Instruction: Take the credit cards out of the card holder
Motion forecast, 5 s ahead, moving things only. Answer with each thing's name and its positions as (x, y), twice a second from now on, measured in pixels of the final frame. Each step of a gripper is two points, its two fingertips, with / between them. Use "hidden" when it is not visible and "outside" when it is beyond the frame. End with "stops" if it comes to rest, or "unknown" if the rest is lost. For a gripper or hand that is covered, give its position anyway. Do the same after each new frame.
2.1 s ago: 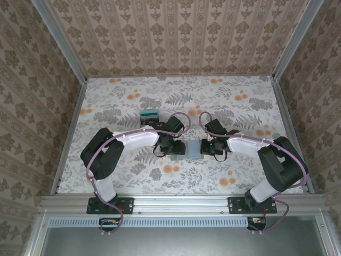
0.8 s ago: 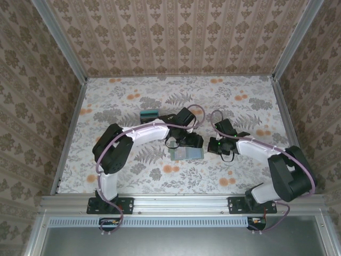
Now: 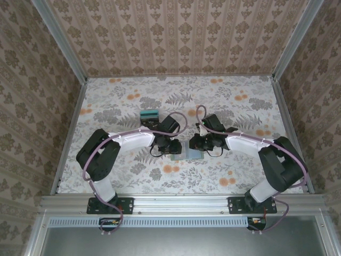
white credit card: (180, 150) (180, 150) (180, 150) (180, 150) (180, 150) (180, 150) (181, 150) (183, 150) (186, 149) stops

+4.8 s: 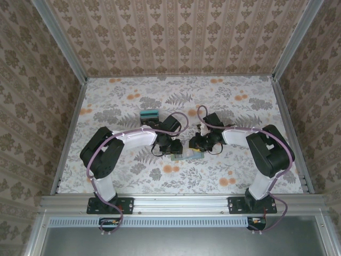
white credit card: (186, 148) (187, 149) (197, 145) (195, 134) (191, 121) (190, 116) (179, 122) (159, 130) (154, 129) (151, 129) (151, 129)
robot's left gripper: (176, 153)/(180, 153) (176, 153)/(180, 153) (176, 153)/(180, 153) (177, 132)/(183, 130) (181, 122)/(185, 119) (185, 117)/(185, 117) (179, 123)/(179, 123) (157, 133)/(157, 133) (146, 131)/(146, 131) (149, 127)/(149, 127) (149, 127)/(150, 131)
robot's right gripper: (189, 148)/(191, 149) (191, 149)/(192, 149) (200, 146)/(201, 146) (202, 131)/(202, 131) (195, 118)/(195, 118) (194, 117)/(194, 117) (190, 119)/(199, 125) (192, 120)/(201, 127) (193, 121)/(203, 127) (194, 124)/(205, 130) (194, 124)/(205, 130)

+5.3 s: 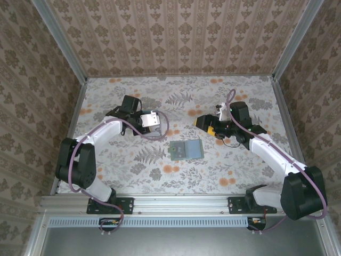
robot's left gripper: (148, 122)/(149, 129) (140, 105)/(151, 121) (109, 92)/(130, 95) (123, 112)/(137, 109) (155, 137)/(167, 136) (170, 149)/(179, 149) (173, 154)/(181, 154) (176, 154)/(183, 155) (174, 153)/(182, 154) (173, 156)/(181, 157) (177, 156)/(185, 157)
robot's right gripper: (194, 124)/(205, 130) (195, 127)/(206, 132) (189, 128)/(204, 130) (188, 140)/(204, 140) (199, 151)/(200, 151) (203, 152)/(203, 152) stops

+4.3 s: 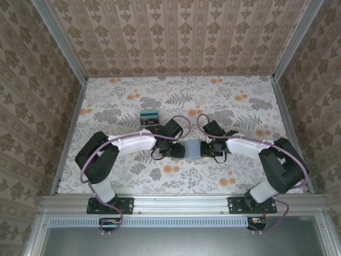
robot's left gripper: (173, 155)/(181, 156) (175, 156)/(183, 157) (178, 155)/(187, 156) (192, 149)/(199, 150) (177, 151)/(179, 152) (172, 153)/(173, 153) stops
robot's right gripper: (203, 153)/(204, 153) (203, 153)/(204, 154) (203, 153)/(204, 154) (206, 148)/(208, 148) (199, 146)/(201, 146) (187, 147)/(190, 148) (185, 150)/(187, 150) (185, 151)/(187, 151) (185, 151)/(185, 151) (188, 149)/(188, 149) (189, 149)/(190, 150)

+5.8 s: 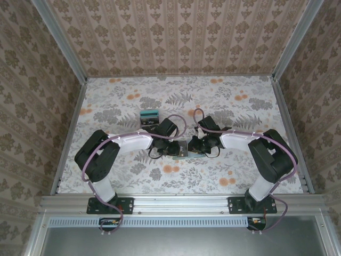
black credit card: (182, 149) (182, 149) (182, 149) (183, 149) (184, 149) (184, 149) (191, 147) (197, 143) (190, 122) (185, 115) (184, 117)
robot's left gripper: (175, 153)/(177, 153) (176, 153)/(178, 153) (175, 153)/(178, 153) (178, 153)/(181, 153) (178, 153)/(180, 153) (178, 153)/(180, 153) (178, 153)/(179, 153) (175, 147)/(182, 147) (175, 123)/(179, 121) (181, 117)/(183, 115) (184, 114)/(184, 114)
robot's right gripper: (188, 150)/(190, 151) (188, 151)/(190, 151) (188, 151)/(190, 152) (188, 151)/(190, 152) (189, 151)/(191, 151) (190, 151)/(190, 151) (196, 150)/(196, 150) (201, 143)/(202, 144) (196, 124)/(196, 124) (192, 117)/(192, 117) (192, 117)/(193, 118)

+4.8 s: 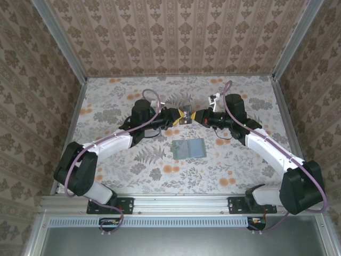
black credit card: (185, 115) (182, 121) (158, 124) (156, 123) (154, 123) (151, 123) stops
robot's left gripper: (183, 116)/(184, 115) (180, 121)/(180, 121) (157, 124)/(157, 124) (149, 123)/(149, 123) (148, 120)/(148, 120) (149, 121)/(149, 121) (150, 121)/(150, 121) (148, 119)/(149, 122) (147, 115)/(148, 119) (138, 96)/(150, 112) (108, 87)/(129, 88)
robot's right gripper: (192, 117)/(192, 117) (189, 117)/(198, 123) (191, 117)/(202, 123) (196, 115)/(207, 121) (199, 114)/(210, 121) (199, 115)/(210, 122) (199, 115)/(210, 123) (199, 115)/(210, 123) (199, 114)/(210, 122) (199, 116)/(210, 123) (192, 121)/(206, 125)

